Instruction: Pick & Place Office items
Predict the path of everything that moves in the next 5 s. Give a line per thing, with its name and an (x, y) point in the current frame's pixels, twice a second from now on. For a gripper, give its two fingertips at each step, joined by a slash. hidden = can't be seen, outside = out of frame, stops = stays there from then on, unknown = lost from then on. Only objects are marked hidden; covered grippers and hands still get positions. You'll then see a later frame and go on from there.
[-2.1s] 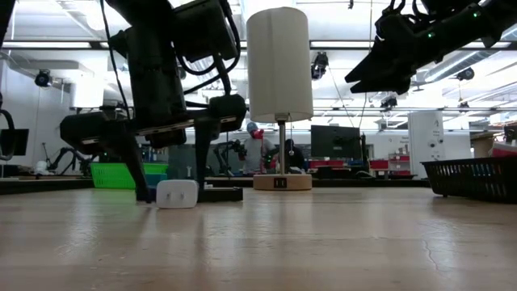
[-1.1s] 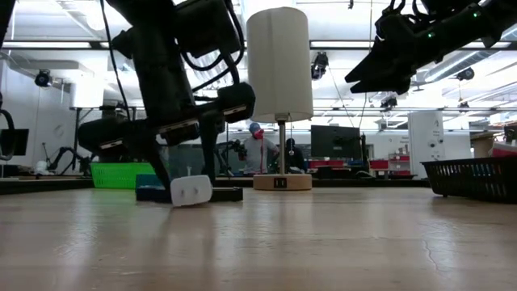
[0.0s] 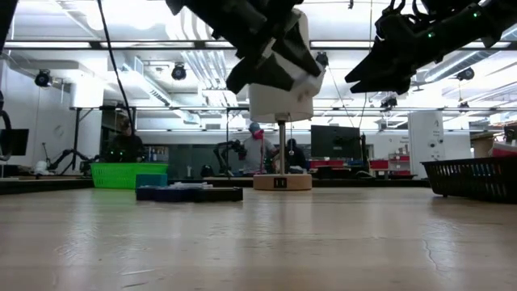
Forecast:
white power adapter: (309, 82) (305, 86) (300, 91) (307, 101) (322, 115) (330, 142) (328, 171) (325, 179) (325, 188) stops
robot's left gripper: (302, 89)/(316, 74) (308, 83)/(318, 74) (296, 94)/(305, 91) (316, 77)/(323, 72) (318, 92)/(325, 89) (330, 141)/(338, 143) (326, 169)/(334, 172) (320, 176)/(328, 178) (319, 177)/(330, 179) (323, 125)/(338, 120) (297, 65)/(305, 57)

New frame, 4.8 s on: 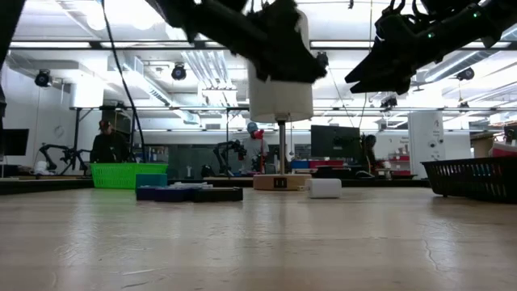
white power adapter: (325, 188) (325, 188) (325, 188) (325, 188) (325, 188) (325, 188) (325, 188) (325, 188) (325, 188) (323, 188) (320, 174)
robot's left gripper: (314, 82)/(325, 75) (260, 48)/(263, 40) (221, 36)/(220, 27) (217, 32)/(216, 23) stops
robot's right gripper: (345, 81)/(350, 91) (345, 81)/(350, 91) (345, 82)/(350, 91) (341, 73)/(348, 86) (341, 83)/(342, 96) (325, 120)/(318, 124) (322, 164)/(315, 162) (318, 172)/(313, 167) (321, 193)/(316, 185) (318, 196)/(314, 191) (316, 191)/(314, 187)

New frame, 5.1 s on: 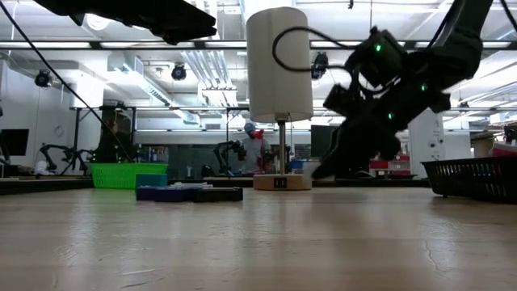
white power adapter: (319, 171) (347, 114) (428, 105) (471, 146) (468, 152) (460, 153) (457, 158) stops
robot's right gripper: (313, 180)/(311, 177) (341, 117)/(344, 123) (419, 107)/(430, 112) (463, 150)/(481, 150) (453, 154)/(478, 155) (441, 139)/(465, 142) (393, 115)/(408, 122) (356, 90)/(366, 99) (329, 62)/(335, 73) (326, 64)/(329, 73) (332, 60)/(334, 69)

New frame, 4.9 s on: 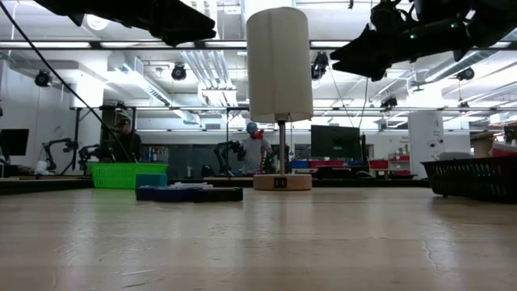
robot's left gripper: (217, 35)/(215, 26) (217, 35)/(215, 26) (217, 35)/(215, 26) (217, 35)/(215, 26) (217, 35)/(215, 26) (217, 35)/(215, 26) (217, 36)/(215, 26) (217, 36)/(215, 26) (216, 36)/(215, 27) (205, 65)/(207, 54) (192, 79)/(194, 70)
robot's right gripper: (328, 57)/(330, 67) (356, 57)/(357, 68) (376, 72)/(373, 84) (386, 84)/(384, 95) (390, 101)/(388, 109) (392, 87)/(392, 95) stops

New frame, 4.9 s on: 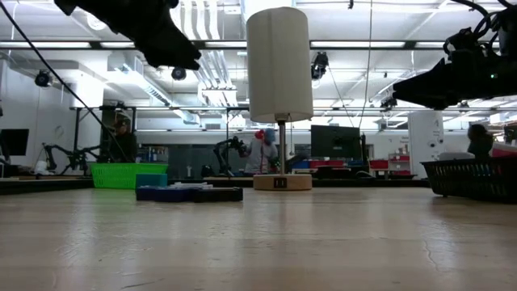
teal block: (151, 183) (151, 183) (151, 183) (151, 183) (151, 183) (151, 183) (151, 183) (154, 183) (157, 182) (155, 173) (147, 151)
robot's left gripper: (200, 69)/(201, 59) (162, 106)/(161, 107) (157, 134)/(153, 139) (156, 152)/(148, 156) (155, 159)/(147, 162) (151, 178)/(142, 182) (151, 189)/(144, 193) (154, 189)/(152, 190) (154, 189)/(153, 189) (161, 179)/(160, 179) (170, 131)/(172, 130)

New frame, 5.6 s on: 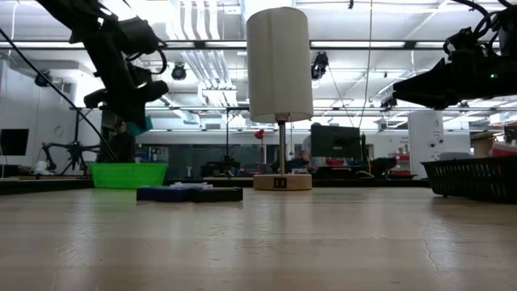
teal block: (138, 126) (131, 148) (131, 165) (132, 177) stops
robot's left gripper: (140, 130)/(144, 130) (132, 152)/(136, 152) (131, 168)/(135, 169) (134, 172)/(143, 171) (147, 160)/(159, 158) (178, 147)/(181, 144) (193, 149)/(192, 146) (192, 175)/(189, 174) (191, 187)/(188, 187) stops

